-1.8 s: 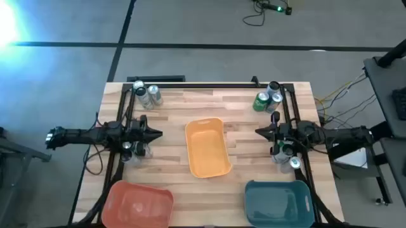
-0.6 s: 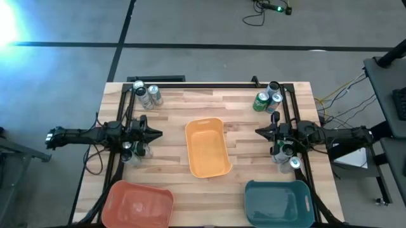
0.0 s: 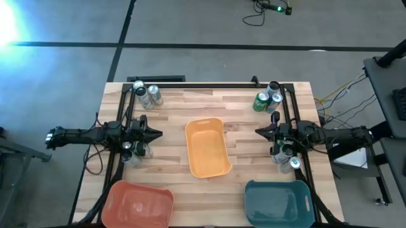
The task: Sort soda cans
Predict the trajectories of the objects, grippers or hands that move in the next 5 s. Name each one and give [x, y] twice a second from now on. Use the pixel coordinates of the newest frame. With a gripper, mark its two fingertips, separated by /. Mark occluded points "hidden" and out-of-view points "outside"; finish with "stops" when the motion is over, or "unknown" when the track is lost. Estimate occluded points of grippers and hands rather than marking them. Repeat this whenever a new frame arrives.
left gripper: [162, 134]/[162, 132] [162, 134]/[162, 132] [162, 134]/[162, 132] [162, 134]/[162, 132] [162, 134]/[162, 132] [161, 131]/[161, 129] [157, 123]/[157, 121] [158, 121]/[157, 119] [161, 117]/[160, 113] [164, 113]/[162, 108] [169, 96]/[163, 92]
right gripper: [255, 130]/[255, 132] [255, 130]/[255, 132] [255, 130]/[255, 132] [259, 125]/[259, 127] [271, 105]/[270, 107] [261, 112]/[262, 115] [268, 130]/[272, 137] [276, 138]/[280, 147] [277, 138]/[282, 147] [278, 137]/[285, 148] [280, 137]/[286, 147]

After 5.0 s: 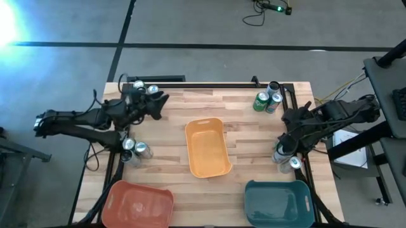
slim silver soda can: [144, 151] [144, 151] [144, 151] [144, 151] [144, 151] [144, 151] [143, 151] [155, 146] [179, 137] [200, 137] [199, 135]
left gripper: [169, 96]/[163, 92] [179, 122]/[172, 115] [148, 144]/[149, 134] [145, 147]/[147, 137] [142, 150]/[145, 141] [140, 152]/[144, 144] [139, 152]/[143, 146] [150, 147]/[154, 140] [173, 139]/[177, 131] [195, 139]/[199, 131] [197, 137]/[201, 130]

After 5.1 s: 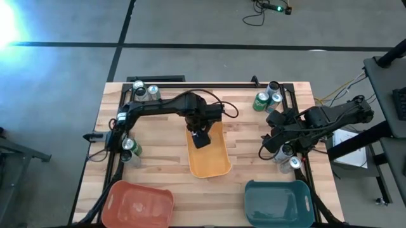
orange plastic bin: [208, 148] [208, 148] [208, 148] [208, 148] [208, 148] [208, 148] [208, 148] [208, 146] [208, 140] [208, 133] [208, 130]
slim silver soda can: [199, 134] hidden hidden hidden [143, 151] stops
left gripper: [197, 137]/[200, 129] [176, 140]/[180, 133] [155, 144]/[159, 136] [142, 147]/[146, 140] [140, 151]/[144, 143] [139, 152]/[143, 145] [138, 152]/[143, 141] [138, 147]/[141, 135] [141, 141]/[142, 128] [145, 134]/[142, 121] [148, 140]/[143, 126]
right gripper: [278, 137]/[284, 145] [272, 137]/[277, 146] [265, 137]/[270, 147] [254, 142]/[258, 153] [237, 155]/[240, 166] [227, 162]/[229, 173] [222, 165]/[225, 175] [220, 167]/[221, 172] [218, 159]/[219, 163] [215, 152]/[216, 155] [213, 146]/[214, 150]

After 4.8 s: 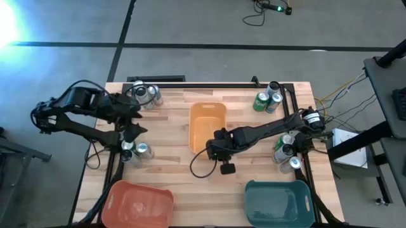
red plastic bin: [138, 206] [138, 206] [138, 206] [138, 206] [138, 206] [138, 206] [138, 206] [141, 205] [157, 201] [175, 185] [174, 156]
left gripper: [147, 130]/[142, 117] [149, 154]/[145, 140] [151, 177]/[147, 164] [152, 200]/[150, 187] [161, 215]/[162, 203] [162, 222]/[168, 212] [163, 220]/[170, 214] [166, 216]/[169, 215] [169, 213]/[171, 212] [174, 202]/[176, 201] [171, 182]/[172, 180]
right gripper: [214, 147]/[214, 150] [212, 145]/[213, 151] [210, 143]/[211, 151] [208, 141]/[209, 152] [217, 148]/[223, 164] [225, 165]/[237, 184] [241, 155]/[247, 180] [262, 152]/[260, 171] [260, 158]/[266, 171] [258, 151]/[262, 162] [256, 143]/[257, 152]

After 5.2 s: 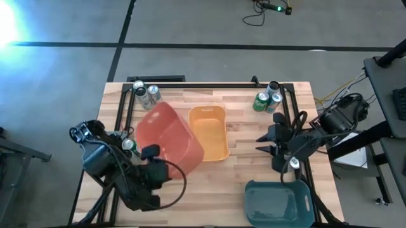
red plastic bin: [169, 140] [169, 135] [165, 133] [163, 133] [165, 135] [166, 136] [166, 135] [166, 134] [166, 134] [166, 136] [166, 138]
left gripper: [167, 170]/[168, 168] [164, 167]/[166, 165] [160, 163]/[162, 161] [159, 161]/[160, 159] [162, 161]/[163, 160] [163, 162]/[164, 160] [164, 161]/[165, 159] [164, 160]/[165, 158] [163, 160]/[164, 157] [161, 162]/[162, 159] [160, 163]/[161, 159]
right gripper: [256, 141]/[255, 148] [249, 151]/[249, 156] [246, 151]/[245, 156] [244, 150]/[242, 156] [243, 149]/[241, 156] [243, 149]/[240, 156] [242, 150]/[239, 160] [242, 153]/[237, 166] [243, 157]/[237, 170] [246, 169]/[240, 182] [248, 181]/[242, 193]

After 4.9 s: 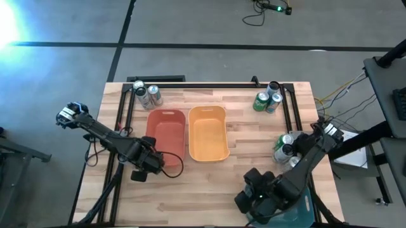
teal plastic bin: [279, 204] [279, 204] [279, 204] [279, 204] [279, 204] [278, 204] [277, 204] [274, 199] [271, 195] [266, 180] [260, 158]
right gripper: [248, 179]/[242, 191] [249, 189]/[242, 199] [249, 192]/[242, 200] [249, 195]/[243, 201] [248, 197]/[243, 201] [247, 198]/[243, 202] [246, 200]/[244, 202] [246, 201]/[243, 203] [245, 203]/[243, 205] [249, 193]/[246, 195] [255, 175]/[253, 177]

